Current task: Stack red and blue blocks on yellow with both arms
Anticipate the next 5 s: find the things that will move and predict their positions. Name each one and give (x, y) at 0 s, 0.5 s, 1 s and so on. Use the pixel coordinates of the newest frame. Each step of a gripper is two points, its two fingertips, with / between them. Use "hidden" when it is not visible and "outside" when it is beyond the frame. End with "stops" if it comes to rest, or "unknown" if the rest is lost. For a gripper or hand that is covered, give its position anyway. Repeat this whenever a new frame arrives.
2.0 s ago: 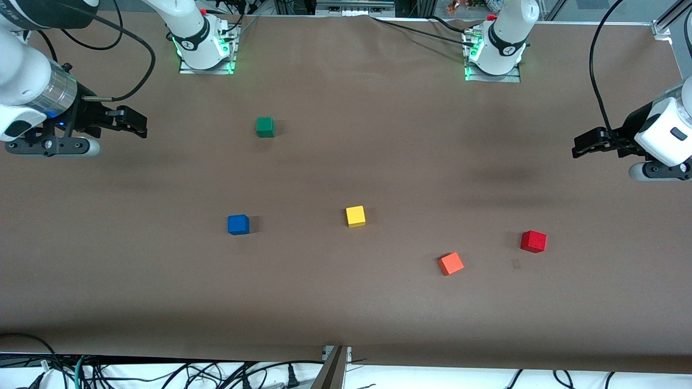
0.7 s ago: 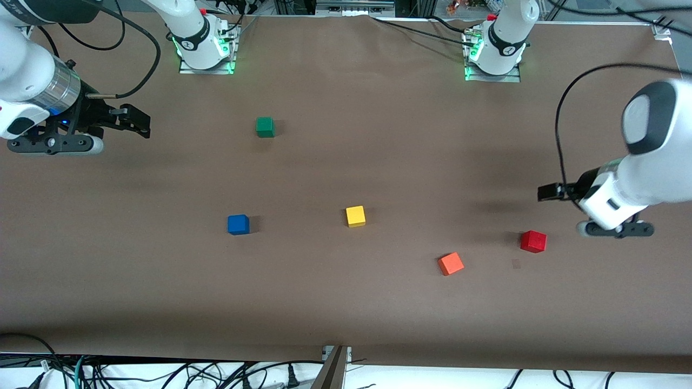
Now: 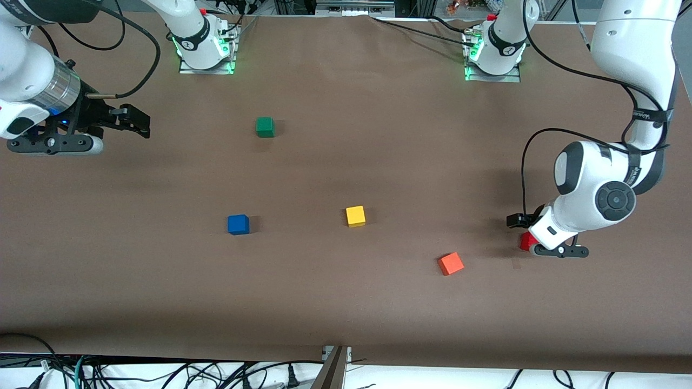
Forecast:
red block: (533, 241) (531, 241) (533, 242) (540, 245) (536, 247) (538, 247) (538, 247) (541, 248) (518, 250) (451, 240) (395, 219)
robot's left gripper: (511, 225)/(542, 227) (517, 230)/(547, 236) (515, 230)/(544, 236) (521, 231)/(550, 238) (522, 235)/(551, 241) (524, 241)/(552, 240) (524, 245)/(550, 239) (532, 250)/(549, 245) (518, 256)/(533, 252) (444, 244)/(462, 242) (377, 215)/(396, 213)
robot's right gripper: (104, 135)/(147, 135) (104, 135)/(147, 135) (104, 135)/(147, 135) (103, 138)/(146, 138) (102, 146)/(145, 146) (122, 158)/(162, 157) (129, 162)/(168, 161) (129, 162)/(168, 161) (131, 164)/(170, 162) (135, 167)/(173, 165) (154, 177)/(190, 174)

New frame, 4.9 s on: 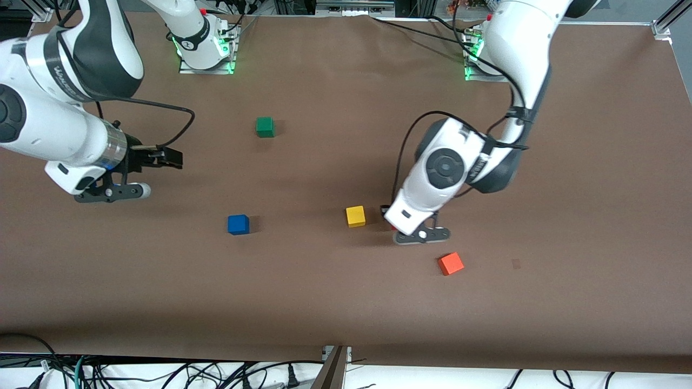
red block: (395, 219) hidden hidden hidden hidden hidden hidden (356, 213) stops
blue block: (238, 225) (238, 225) (238, 225) (238, 225) (238, 225) (238, 225) (238, 225) (240, 225) (245, 214) (265, 198) (337, 184)
robot's left gripper: (392, 220)/(410, 219) (353, 209)/(371, 207) (348, 210)/(366, 208) (346, 210)/(363, 208) (346, 212)/(364, 210) (346, 215)/(363, 212) (338, 214)/(367, 209) (362, 226)/(393, 219) (461, 248)/(496, 243) (556, 230)/(595, 226) (598, 200)/(640, 195)
robot's right gripper: (141, 169)/(178, 166) (190, 207)/(222, 204) (222, 230)/(252, 225) (220, 232)/(248, 227) (228, 231)/(247, 228) (230, 231)/(246, 229) (230, 231)/(246, 229) (230, 231)/(246, 229) (234, 228)/(251, 225) (251, 202)/(270, 199) (327, 194)/(346, 190)

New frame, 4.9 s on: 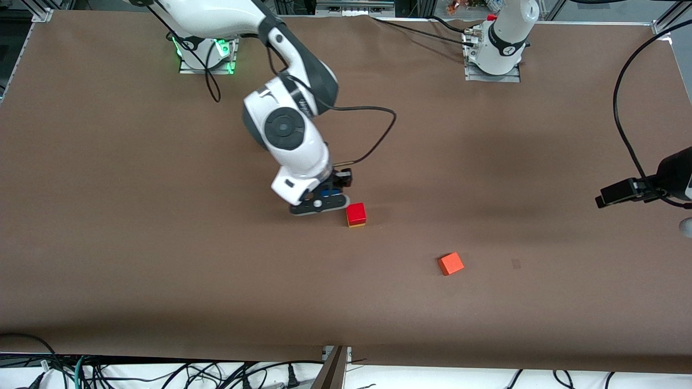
blue block: (335, 184) (346, 189) (357, 193) (358, 199) (358, 200) (357, 201) stops
robot's left gripper: (598, 203)/(640, 197) (598, 199)/(639, 194) (594, 198)/(635, 193) (598, 174)/(640, 168) (585, 154)/(627, 150) stops
robot's right gripper: (320, 193)/(339, 190) (346, 196)/(364, 191) (346, 204)/(364, 199) (347, 210)/(365, 206) (347, 210)/(365, 206) (347, 211)/(365, 206) (345, 213)/(364, 208) (340, 213)/(368, 207) (329, 209)/(362, 202) (257, 204)/(295, 204) (189, 164)/(230, 167)

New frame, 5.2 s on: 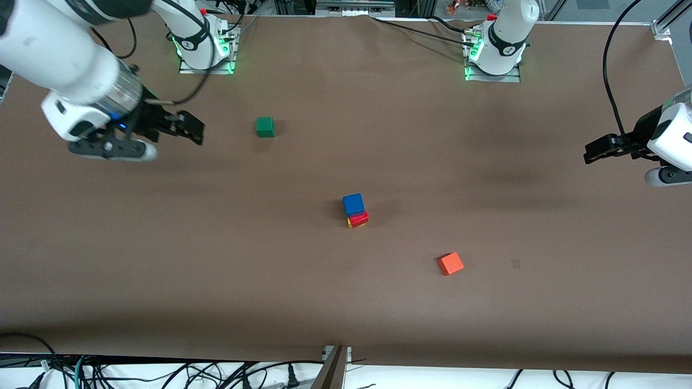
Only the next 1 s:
robot's right gripper: (161, 141)/(201, 143) (110, 126)/(150, 128) (100, 127)/(142, 129)

